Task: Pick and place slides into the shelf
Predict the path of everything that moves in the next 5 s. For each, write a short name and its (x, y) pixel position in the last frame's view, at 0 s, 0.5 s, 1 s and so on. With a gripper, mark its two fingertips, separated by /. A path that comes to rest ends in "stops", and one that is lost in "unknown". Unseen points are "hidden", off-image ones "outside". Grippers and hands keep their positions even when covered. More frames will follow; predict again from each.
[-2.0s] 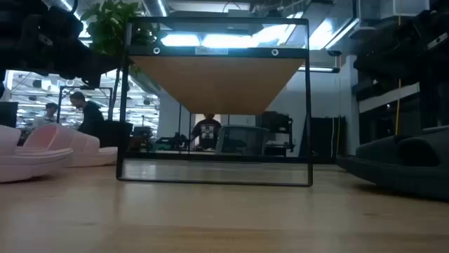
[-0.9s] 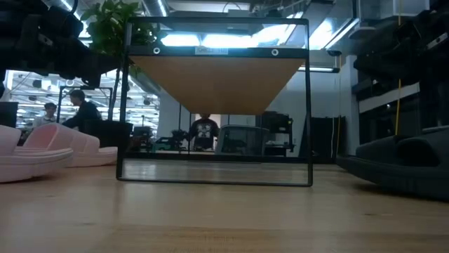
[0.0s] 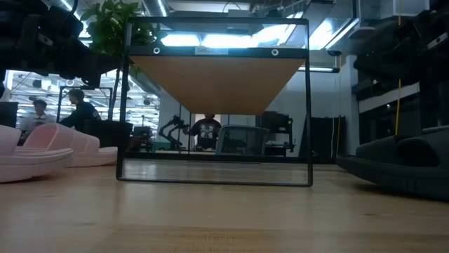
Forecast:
robot's right gripper: (355, 68)/(353, 69) (355, 68)/(353, 69) (355, 68)/(353, 69) (355, 68)/(353, 69) (355, 65)/(353, 66) (355, 66)/(353, 67) (356, 71)/(356, 71) (353, 75)/(353, 75) (360, 51)/(360, 51) (357, 29)/(357, 29) (388, 54)/(387, 54)

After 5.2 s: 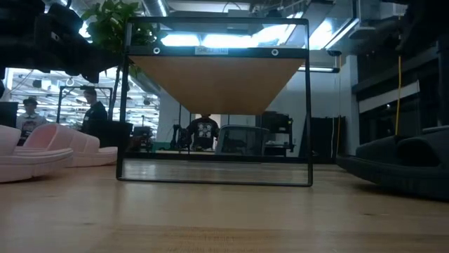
robot's right gripper: (405, 60)/(405, 60) (419, 83)/(419, 83) (421, 91)/(420, 91) (423, 95)/(421, 95) (422, 95)/(421, 95) (379, 88)/(379, 88) (396, 118)/(396, 119) (389, 119)/(389, 119) (397, 122)/(397, 122) (415, 144)/(416, 144) (401, 141)/(412, 144)

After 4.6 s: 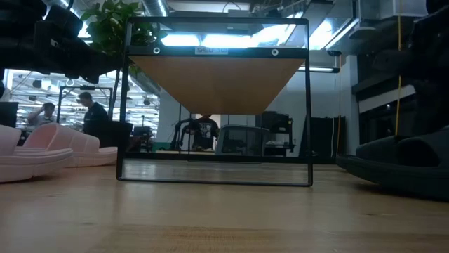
black slide sandal: (401, 157) (401, 157) (401, 157) (401, 157) (401, 157) (403, 158) (398, 144) (386, 101) (359, 50) (298, 40) (265, 43)
robot's right gripper: (414, 144)/(416, 145) (400, 141)/(413, 144) (384, 142)/(396, 144) (384, 149)/(397, 151) (380, 167)/(393, 167) (381, 167)/(382, 167) (365, 149)/(366, 149) (353, 104)/(354, 104) (322, 46)/(323, 46) (277, 34)/(278, 34) (257, 41)/(257, 42)

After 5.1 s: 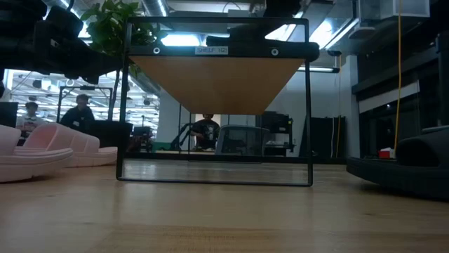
black slide sandal: (260, 44) (246, 41) (239, 42) (230, 53) (226, 61) hidden hidden hidden hidden hidden hidden
robot's right gripper: (255, 41)/(255, 42) (244, 36)/(244, 36) (240, 37)/(240, 37) (232, 48)/(232, 48) (226, 49)/(226, 50) (228, 63)/(228, 63) (225, 71)/(225, 72) (225, 80)/(224, 80) stops

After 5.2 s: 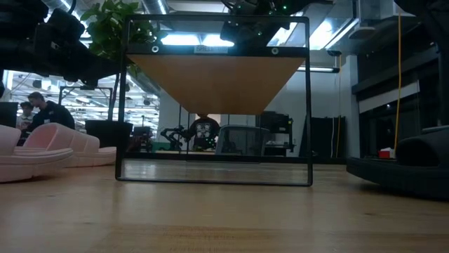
robot's right gripper: (223, 81)/(223, 81) (222, 89)/(222, 89) (220, 90)/(220, 90) (221, 90)/(221, 90) (223, 92)/(222, 92) (222, 92)/(222, 92) (223, 93)/(223, 93) (220, 86)/(221, 87) (227, 80)/(227, 82) (240, 87)/(240, 87) (244, 92)/(244, 92)

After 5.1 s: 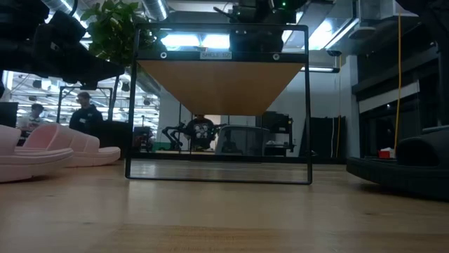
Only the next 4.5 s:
robot's right gripper: (245, 96)/(245, 96) (243, 102)/(243, 102) (244, 102)/(244, 102) (242, 88)/(242, 88) (263, 37)/(263, 37) (306, 62)/(306, 62) (354, 71)/(354, 71) (426, 63)/(426, 63) outside outside

